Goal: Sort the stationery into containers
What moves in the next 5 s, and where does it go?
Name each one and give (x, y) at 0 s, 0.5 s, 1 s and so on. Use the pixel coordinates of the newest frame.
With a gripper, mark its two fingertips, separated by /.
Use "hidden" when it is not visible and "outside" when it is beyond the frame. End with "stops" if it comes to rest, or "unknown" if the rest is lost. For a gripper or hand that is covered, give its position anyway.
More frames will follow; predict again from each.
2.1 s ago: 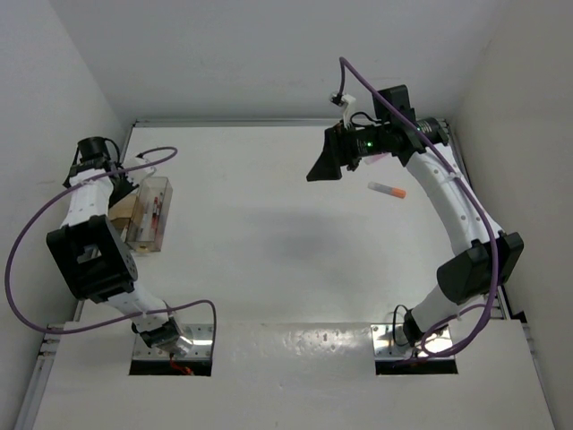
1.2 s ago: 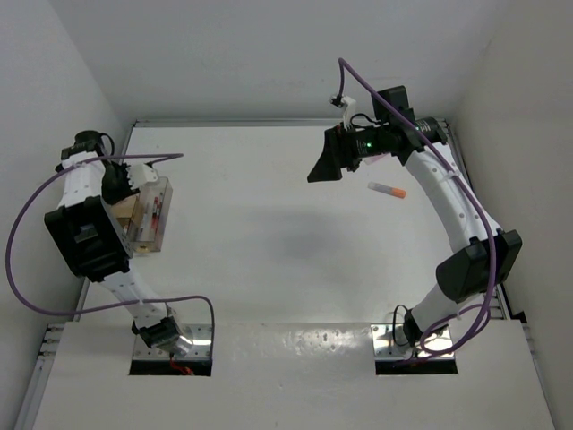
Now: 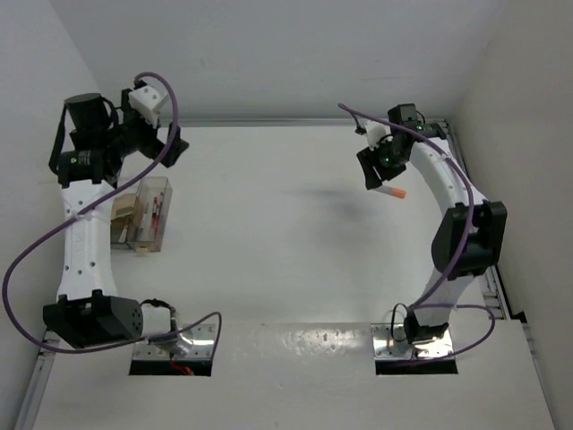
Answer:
orange-capped highlighter: (387, 190) (387, 190) (387, 190) (376, 199) (302, 187) (279, 190) (275, 187) (232, 161) hidden hidden hidden
robot's left gripper: (159, 121)/(187, 143) (203, 143)/(225, 165) (211, 146)/(234, 167) (217, 167)/(238, 182) (246, 190)/(261, 193) (259, 172)/(271, 169) (263, 171)/(271, 169) (259, 167)/(261, 166) (147, 120)/(152, 121) (121, 144)/(125, 147) (122, 153)/(125, 156)
robot's right gripper: (369, 186)/(381, 179) (384, 186)/(395, 176) (388, 193)/(395, 185) (380, 202)/(383, 199) (304, 189)/(307, 187) (274, 196)/(278, 194) (275, 188)/(279, 186) (265, 194)/(281, 184) (302, 169)/(323, 162) (308, 174)/(328, 168) (308, 175)/(328, 168)

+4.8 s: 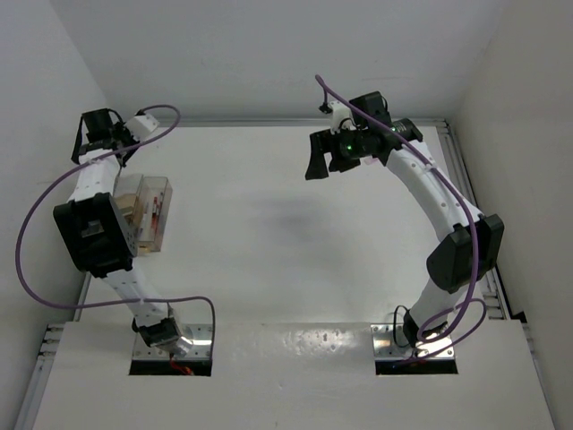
orange-capped highlighter: hidden (113, 168) (113, 178) (117, 193) hidden hidden hidden hidden hidden hidden (118, 188)
pink highlighter: (379, 154) (379, 154) (379, 154) (379, 154) (379, 154) (379, 154) (379, 154) (379, 155) (376, 163) (352, 191) (302, 198)
robot's left gripper: (119, 149)/(123, 152) (121, 156)/(125, 159) (119, 161)/(129, 173) (101, 120)/(127, 138) (169, 114)/(195, 139) (177, 133)/(201, 152) (179, 142)/(202, 159) (180, 148)/(203, 165) (179, 151)/(201, 169) (206, 180)/(222, 193) (250, 202)/(258, 204)
robot's right gripper: (308, 175)/(328, 168) (308, 177)/(328, 170) (309, 178)/(329, 170) (320, 173)/(338, 165) (381, 153)/(401, 153) (379, 147)/(398, 154) (369, 147)/(388, 154) (378, 153)/(386, 156) (376, 164)/(380, 165) (347, 192)/(351, 193) (301, 199)/(305, 198)

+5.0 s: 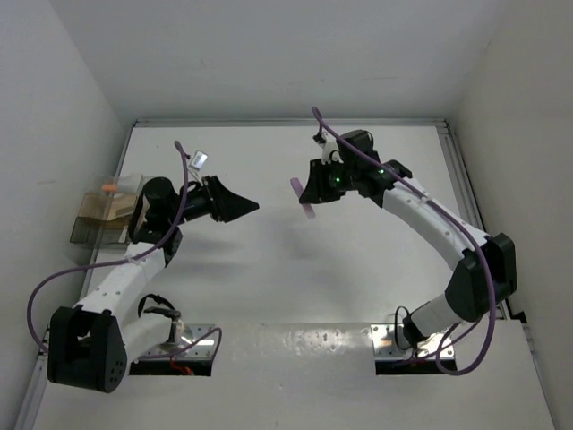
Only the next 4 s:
pink highlighter: (303, 198) (290, 200) (278, 202) (271, 204) (227, 149) hidden hidden (114, 179) (119, 191)
robot's left gripper: (248, 201)/(257, 204) (259, 202)/(267, 199) (261, 196)/(268, 191) (266, 193)/(268, 190) (229, 138)/(234, 139) (139, 156)/(144, 162) (121, 167)/(124, 173) (117, 163)/(119, 169) (120, 162)/(128, 180)
robot's right gripper: (303, 198)/(307, 197) (287, 197)/(291, 195) (276, 203)/(280, 201) (269, 204)/(273, 202) (276, 204)/(294, 194) (303, 198)/(322, 193) stops

